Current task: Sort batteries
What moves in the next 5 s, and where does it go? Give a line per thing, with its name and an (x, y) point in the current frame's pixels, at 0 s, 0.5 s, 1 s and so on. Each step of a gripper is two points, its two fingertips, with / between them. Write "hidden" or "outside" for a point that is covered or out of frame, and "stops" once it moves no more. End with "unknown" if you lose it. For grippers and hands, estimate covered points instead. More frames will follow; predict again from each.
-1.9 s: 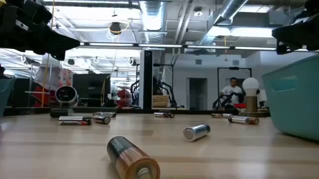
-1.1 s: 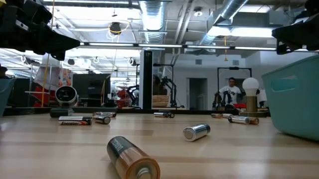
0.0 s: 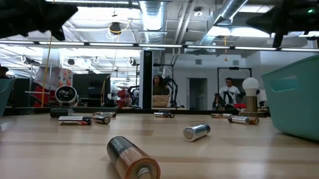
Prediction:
small silver battery: (228, 116) (228, 116) (228, 116) (228, 116) (228, 116) (228, 116) (228, 116) (229, 116) (230, 116) (229, 111) (215, 97)
robot's left gripper: (77, 8)/(77, 8) (83, 2)/(83, 2) (111, 33)/(111, 33) (127, 52)/(128, 49) stops
robot's right gripper: (245, 22)/(245, 23) (215, 37)/(216, 38) (191, 63)/(193, 64) (208, 89)/(212, 89) (221, 107)/(227, 107) (223, 110)/(233, 111) (223, 118)/(233, 118) (226, 121)/(233, 120) (230, 122)/(233, 121) (229, 117)/(231, 117) (207, 94)/(209, 95)

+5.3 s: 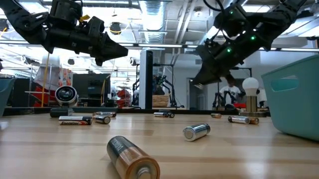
small silver battery: (196, 84) (229, 65) (261, 46) (293, 27) hidden hidden hidden hidden hidden hidden hidden
robot's left gripper: (128, 53)/(128, 51) (127, 56)/(128, 54) (127, 56)/(127, 53) (127, 51)/(127, 48) (125, 55)/(124, 52) (111, 77)/(108, 73) (107, 85)/(101, 84) (111, 111)/(102, 113) (106, 119)/(98, 123) (103, 123)/(97, 125) (103, 123)/(101, 124)
robot's right gripper: (192, 84)/(194, 85) (186, 75)/(187, 76) (200, 31)/(198, 34) outside outside (302, 13)/(280, 35) outside/(227, 1) outside/(223, 3) stops

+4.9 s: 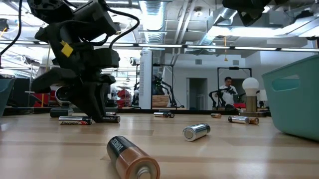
black and copper Duracell battery: (106, 119) (112, 107) (88, 66) (44, 62) hidden hidden hidden hidden hidden hidden hidden
robot's left gripper: (101, 123)/(99, 124) (112, 109)/(110, 110) (84, 69)/(82, 68) (27, 61)/(25, 60) outside outside (86, 45)/(85, 44) (108, 76)/(107, 75) (123, 71)/(121, 68) (125, 67)/(122, 62) (123, 69)/(120, 65)
robot's right gripper: outside/(223, 3) outside/(223, 3) outside/(221, 3) outside/(219, 7) (216, 12)/(210, 21) (207, 32)/(205, 39) (209, 69)/(214, 72) (209, 91)/(216, 91) (209, 106)/(216, 105) (213, 113)/(222, 111) (210, 113)/(219, 111)

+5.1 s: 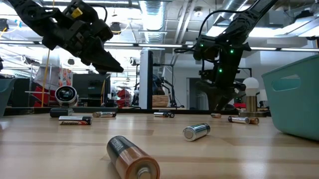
black and copper Duracell battery: (216, 115) (216, 115) (215, 115) (209, 102) (187, 87) (141, 68) (95, 49) (5, 25) hidden hidden hidden
robot's left gripper: (123, 71)/(119, 67) (122, 71)/(119, 67) (123, 72)/(120, 68) (122, 60)/(119, 56) (115, 52)/(112, 47) (103, 45)/(101, 40) (89, 3)/outside outside outside outside outside
robot's right gripper: (210, 112)/(219, 111) (209, 120)/(219, 117) (213, 120)/(217, 119) (211, 112)/(212, 112) (185, 82)/(185, 83) (152, 63)/(153, 64) (91, 46)/(92, 48) outside/(3, 14) outside outside outside/(4, 39)

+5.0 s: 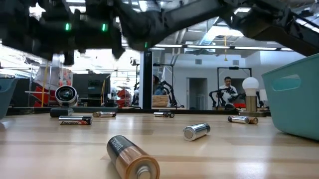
silver and black Energizer battery: (75, 120) (75, 120) (75, 120) (75, 120) (75, 120) (75, 120) (76, 120) (76, 120) (104, 105) (151, 79) (198, 54)
robot's left gripper: outside outside (72, 7)/outside (94, 57)/(90, 53) (84, 89)/(75, 86) (81, 107)/(70, 109) (80, 117)/(68, 120) (77, 125)/(70, 127) (78, 124)/(76, 125) (119, 98)/(118, 98) (179, 51)/(180, 50)
robot's right gripper: outside/(4, 39) outside/(23, 0) (83, 31)/(91, 34) (163, 7)/(167, 11) outside/(177, 0) outside outside/(176, 1) outside outside outside outside

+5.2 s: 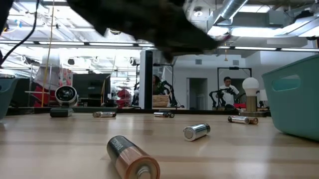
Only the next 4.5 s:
silver and black Energizer battery: (197, 132) (197, 132) (197, 132) (197, 132) (197, 132) (197, 132) (197, 132) (197, 132) (212, 133) (232, 133)
robot's left gripper: (217, 48)/(217, 46) (302, 60)/(305, 57) (307, 63)/outside (232, 15)/(235, 7) (152, 89)/(151, 87) (154, 34)/(154, 29) (122, 33)/(119, 25) (117, 20)/(114, 10) stops
robot's right gripper: outside outside outside outside outside outside (179, 19)/(174, 28) (201, 111)/(185, 105) (208, 124)/(190, 117) (218, 143)/(199, 132)

